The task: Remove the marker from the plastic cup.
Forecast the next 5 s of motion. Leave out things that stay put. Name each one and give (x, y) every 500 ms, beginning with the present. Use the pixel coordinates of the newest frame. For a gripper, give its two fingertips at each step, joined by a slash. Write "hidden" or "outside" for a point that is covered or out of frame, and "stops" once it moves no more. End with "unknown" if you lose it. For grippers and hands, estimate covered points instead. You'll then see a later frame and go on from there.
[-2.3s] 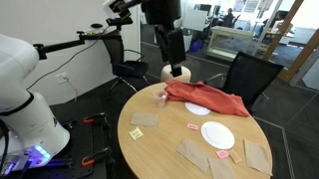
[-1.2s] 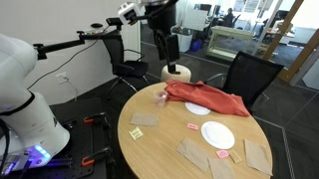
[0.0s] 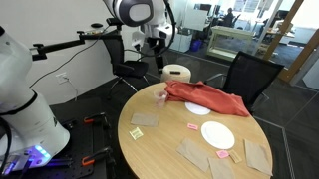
gripper: (161, 73)/(158, 64) (158, 74)/(156, 65) (155, 78)/(156, 69) (148, 79)/(152, 72) (149, 80)/(154, 73) (149, 81)/(155, 75) (152, 85)/(156, 79) (155, 87)/(159, 82) (157, 90)/(160, 86) (159, 91)/(161, 87) (160, 93)/(162, 89)

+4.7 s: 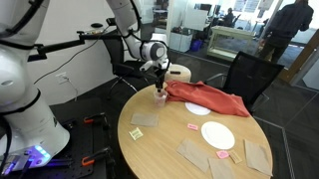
red marker with white end: (161, 100) (161, 100) (161, 100) (161, 100) (161, 100) (161, 100) (162, 98) (162, 93) (164, 87) (168, 81) (174, 83)
gripper: (160, 92)/(161, 88) (160, 94)/(162, 90) (161, 94)/(162, 91) (162, 95)/(164, 92) (162, 97)/(164, 94) (162, 98)/(164, 95) (163, 97)/(163, 96) (162, 92)/(163, 91) (164, 82)/(165, 81) (166, 74)/(167, 72) (175, 79)/(176, 78)

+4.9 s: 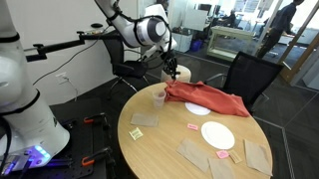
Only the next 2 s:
red marker with white end: (174, 81) (175, 92) (176, 103) (175, 111) (174, 115)
gripper: (174, 78)/(175, 76) (176, 91)/(178, 89) (176, 102)/(178, 101) (175, 111)/(177, 109) (174, 116)/(177, 114)

